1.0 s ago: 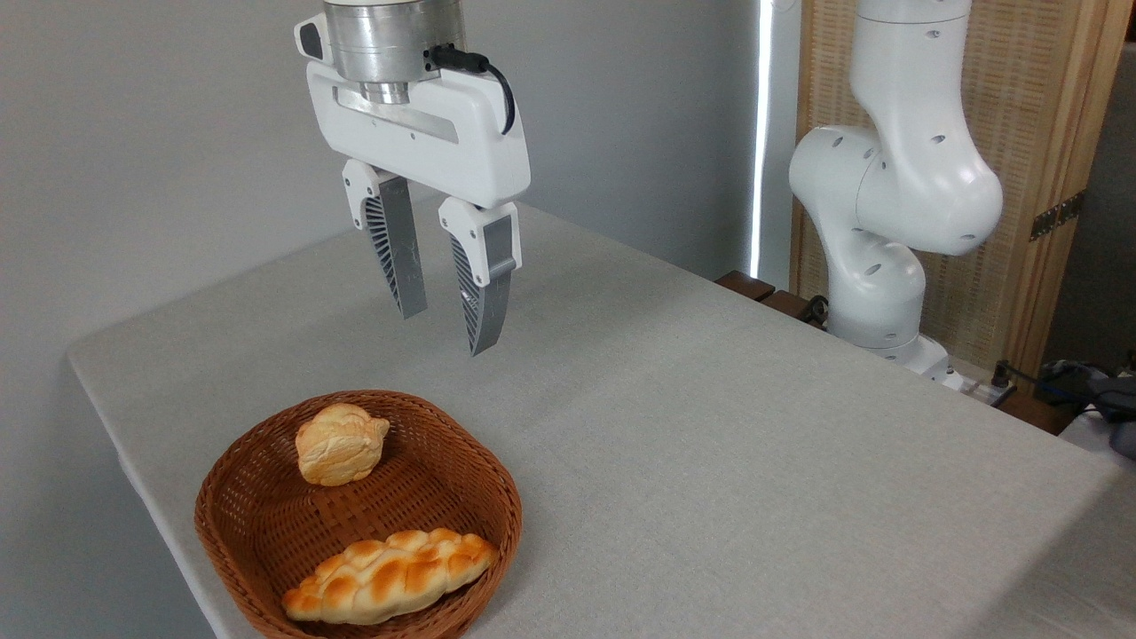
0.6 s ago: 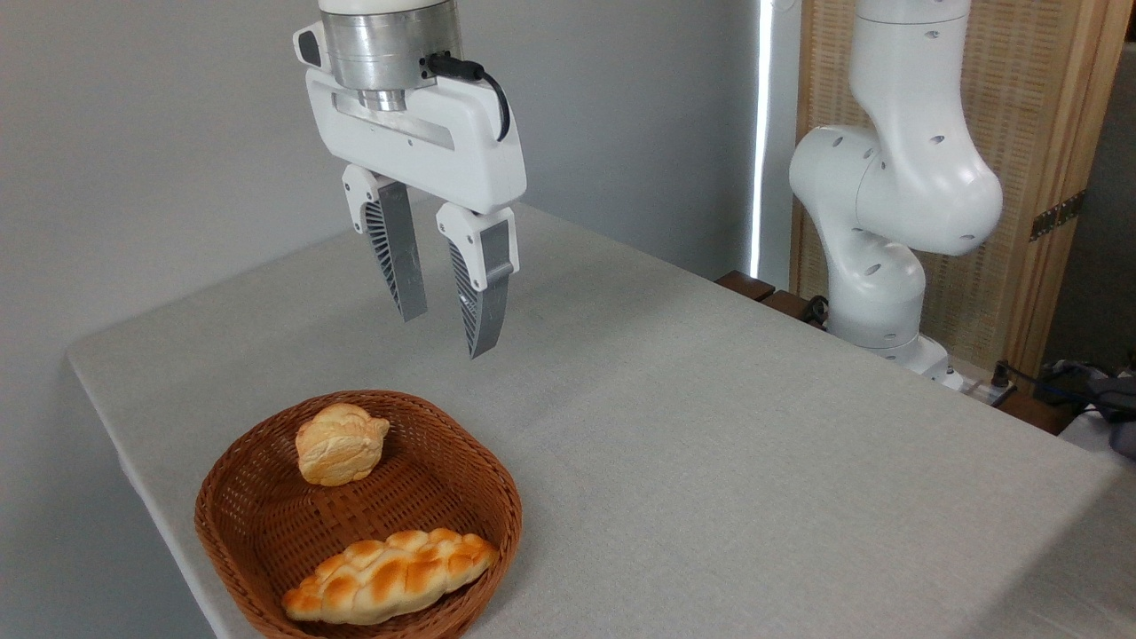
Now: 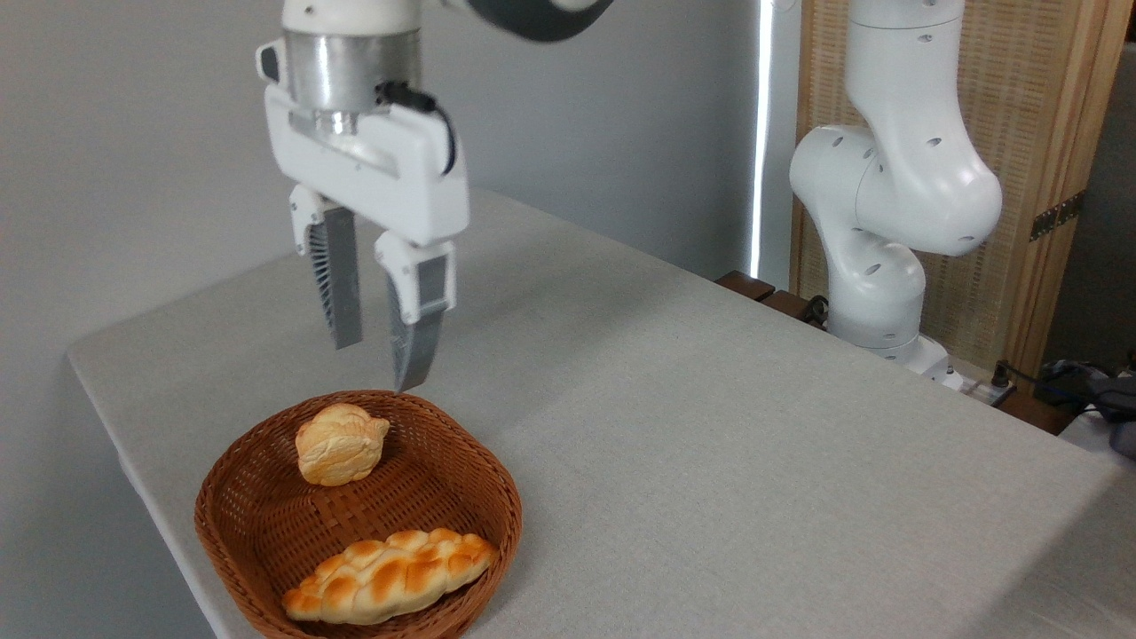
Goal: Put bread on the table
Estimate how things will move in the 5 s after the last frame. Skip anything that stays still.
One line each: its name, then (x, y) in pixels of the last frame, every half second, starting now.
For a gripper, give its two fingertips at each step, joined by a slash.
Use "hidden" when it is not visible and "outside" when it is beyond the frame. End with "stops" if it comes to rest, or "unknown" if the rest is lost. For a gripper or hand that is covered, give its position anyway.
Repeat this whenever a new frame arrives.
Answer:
small round bread roll: (341, 444) (341, 444) (341, 444) (339, 445) (338, 446) (367, 430) (440, 387) (500, 361) (508, 399) (517, 437) (516, 436)
robot gripper: (348, 344)/(410, 387) (314, 392)/(351, 438) (339, 412)/(366, 454) (339, 421)/(361, 459) (339, 431)/(356, 464) (367, 419)/(383, 449) (438, 376)/(457, 405) (495, 342)/(516, 373) (495, 350)/(516, 391) (495, 359)/(515, 410) (455, 324)/(491, 370)

